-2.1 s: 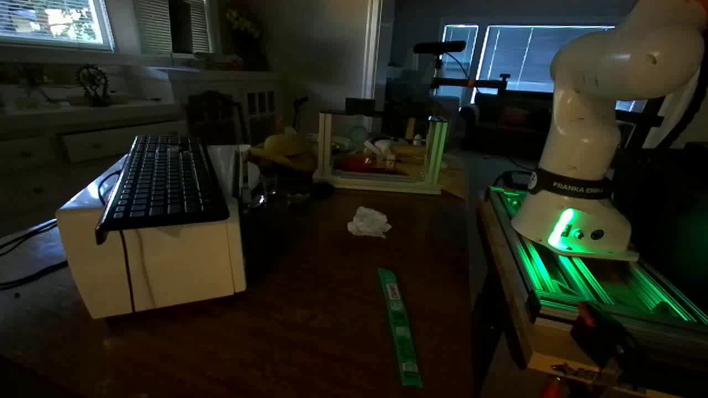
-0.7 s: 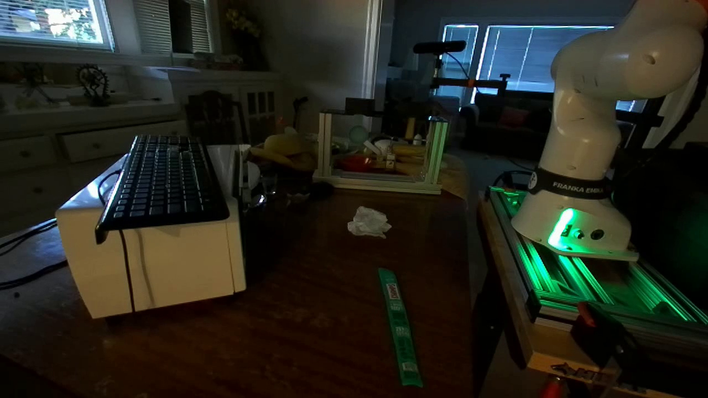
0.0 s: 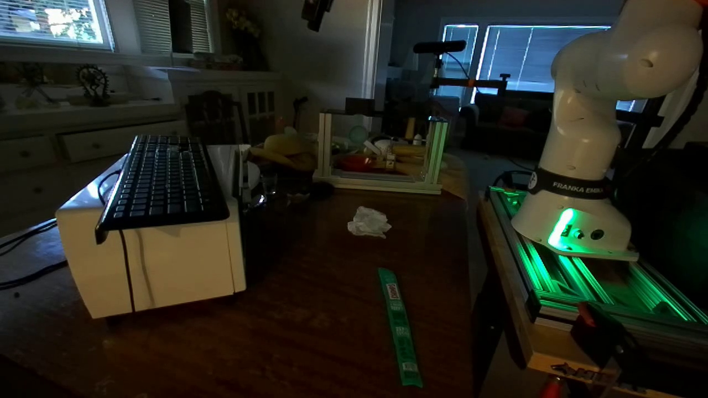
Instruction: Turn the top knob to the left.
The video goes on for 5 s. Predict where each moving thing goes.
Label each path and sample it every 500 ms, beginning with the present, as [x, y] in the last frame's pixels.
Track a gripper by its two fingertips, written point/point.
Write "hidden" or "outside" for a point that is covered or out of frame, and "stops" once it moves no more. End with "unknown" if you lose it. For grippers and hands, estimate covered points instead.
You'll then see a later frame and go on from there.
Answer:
gripper: [313, 30]/[308, 20] [292, 65]/[292, 65] [280, 94]/[280, 94] [277, 93]/[277, 93] [272, 105]/[272, 105] [268, 125]/[268, 125] [270, 144]/[270, 144] [269, 152]/[269, 152] [268, 154]/[267, 154] [264, 161]/[264, 161] [258, 161]/[258, 161]

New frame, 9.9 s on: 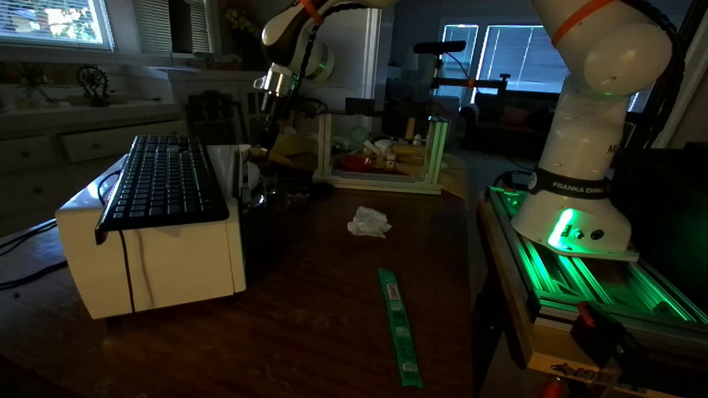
gripper: [263, 162]/[263, 162] [260, 170]/[260, 170] [253, 168]/[253, 168] [250, 170]/[250, 170] [249, 169]/[249, 169] [248, 167]/[248, 167] [247, 166]/[247, 166] [246, 163]/[246, 163] [250, 153]/[250, 153] [276, 134]/[273, 137] [287, 113]/[279, 118]

